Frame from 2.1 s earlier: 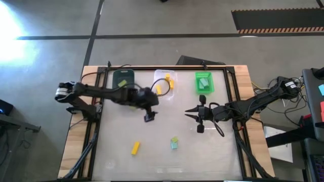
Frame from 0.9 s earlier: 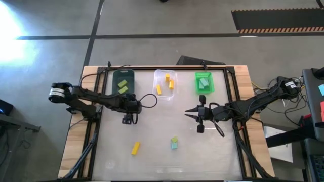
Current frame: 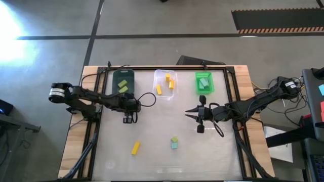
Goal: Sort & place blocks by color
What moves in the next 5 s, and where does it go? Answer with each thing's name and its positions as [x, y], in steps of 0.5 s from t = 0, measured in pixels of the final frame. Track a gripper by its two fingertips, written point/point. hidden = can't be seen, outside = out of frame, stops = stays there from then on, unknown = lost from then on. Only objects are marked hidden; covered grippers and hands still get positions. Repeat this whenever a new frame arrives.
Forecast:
robot's left gripper: [134, 108]/[134, 110] [136, 91]/[136, 93] [128, 76]/[129, 78] [126, 75]/[129, 79] [141, 84]/[144, 88] [153, 99]/[155, 104] [155, 99]/[157, 104] [155, 100]/[156, 105] [155, 99]/[156, 105] [154, 99]/[156, 104] [151, 95]/[152, 101]
robot's right gripper: [185, 115]/[185, 112] [185, 115]/[185, 112] [185, 115]/[185, 112] [185, 115]/[185, 113] [186, 123]/[186, 121] [191, 124]/[191, 122] [183, 132]/[181, 126] [180, 139]/[177, 132] [175, 142]/[172, 135] [176, 140]/[173, 134] [180, 142]/[177, 135]

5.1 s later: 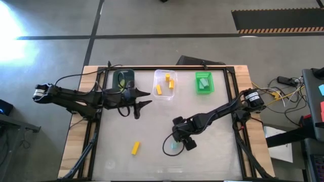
light green cube: hidden hidden hidden [171, 113] [168, 111] [169, 110] [169, 108] [168, 107] [168, 106] [143, 90] hidden
robot's left gripper: [150, 94]/[152, 100] [150, 94]/[152, 100] [152, 98]/[154, 104] [159, 108]/[161, 112] [163, 106]/[165, 110] [163, 103]/[168, 108] [163, 104]/[167, 110] [167, 105]/[170, 110] [168, 106]/[169, 108] [149, 91]/[152, 93] [123, 82]/[127, 84]
robot's right gripper: [180, 141]/[177, 135] [177, 142]/[175, 137] [179, 133]/[178, 130] [168, 112]/[169, 109] [166, 112]/[167, 108] [167, 111]/[168, 107] [167, 109]/[168, 105] [167, 108]/[168, 105] [167, 109]/[168, 104] [168, 105]/[173, 97] [169, 106]/[173, 98]

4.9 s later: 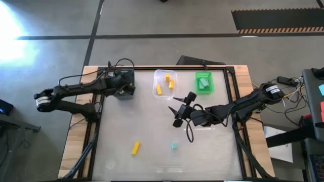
long yellow block: [136, 148] [136, 148] [136, 148] [136, 148] hidden hidden hidden hidden hidden [135, 143] [134, 142]
robot's left gripper: [124, 82]/[128, 84] [123, 84]/[128, 86] [134, 89]/[138, 92] [141, 121]/[145, 124] [136, 143]/[140, 147] [133, 144]/[139, 147] [133, 143]/[137, 146] [135, 141]/[135, 141] [135, 140]/[135, 141] [134, 140]/[138, 146] [131, 137]/[135, 141]
robot's right gripper: [169, 106]/[173, 98] [169, 106]/[173, 98] [170, 106]/[174, 99] [170, 103]/[174, 96] [170, 100]/[174, 93] [170, 100]/[174, 93] [171, 101]/[174, 93] [172, 103]/[175, 96] [174, 111]/[177, 103] [174, 118]/[177, 110] [174, 118]/[177, 110]

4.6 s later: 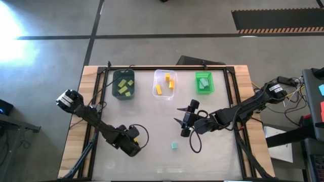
long yellow block: [135, 143] [133, 142] [132, 140] [131, 139] [131, 139] [137, 136] [152, 131] [158, 125] [167, 123] [172, 122] [173, 117]
robot's left gripper: [133, 139]/[137, 144] [131, 137]/[134, 141] [131, 137]/[133, 140] [127, 134]/[133, 142] [128, 137]/[131, 140] [139, 133]/[140, 136] [155, 130]/[155, 133] [159, 124]/[159, 128] [168, 122]/[168, 126] [175, 121]/[175, 125] [175, 120]/[175, 124]
robot's right gripper: [174, 118]/[177, 110] [174, 118]/[177, 110] [174, 118]/[177, 110] [174, 118]/[177, 110] [174, 118]/[177, 110] [174, 119]/[176, 111] [173, 129]/[173, 120] [172, 128]/[172, 119] [172, 128]/[172, 118] [172, 126]/[171, 117] [171, 123]/[171, 120]

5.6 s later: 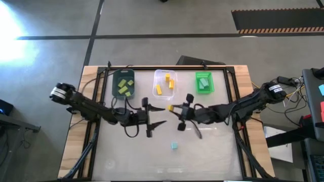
long yellow block: [171, 108] hidden hidden hidden hidden hidden [161, 83] stops
robot's left gripper: [166, 109]/[167, 120] [145, 95]/[148, 105] [137, 92]/[140, 102] [136, 92]/[139, 101] [137, 92]/[140, 102] [136, 92]/[139, 102] [136, 91]/[139, 101] stops
robot's right gripper: [170, 111]/[171, 108] [169, 85]/[170, 83] [168, 80]/[169, 78] [165, 84]/[167, 82] [166, 85]/[169, 82] [170, 120]/[172, 116] [176, 147]/[176, 138] [174, 150]/[173, 142] [173, 146]/[173, 143] [184, 108]/[185, 105] [202, 77]/[205, 76]

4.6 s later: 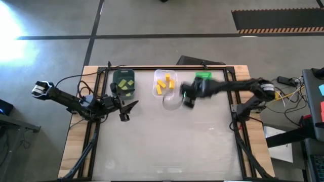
robot's left gripper: [135, 90]/[138, 100] [134, 89]/[138, 99] [135, 90]/[138, 100] [136, 91]/[139, 101] [137, 102]/[139, 110] [132, 107]/[132, 108] [129, 106]/[129, 106] [130, 107]/[130, 107] [131, 108]/[131, 108] [132, 109]/[132, 109] [133, 110]/[133, 110]
robot's right gripper: [188, 97]/[189, 94] [203, 77]/[206, 76] [202, 76]/[207, 74] [196, 78]/[199, 76] [188, 101]/[189, 98] [200, 101]/[200, 100] [209, 97]/[209, 97] [206, 103]/[206, 103] stops

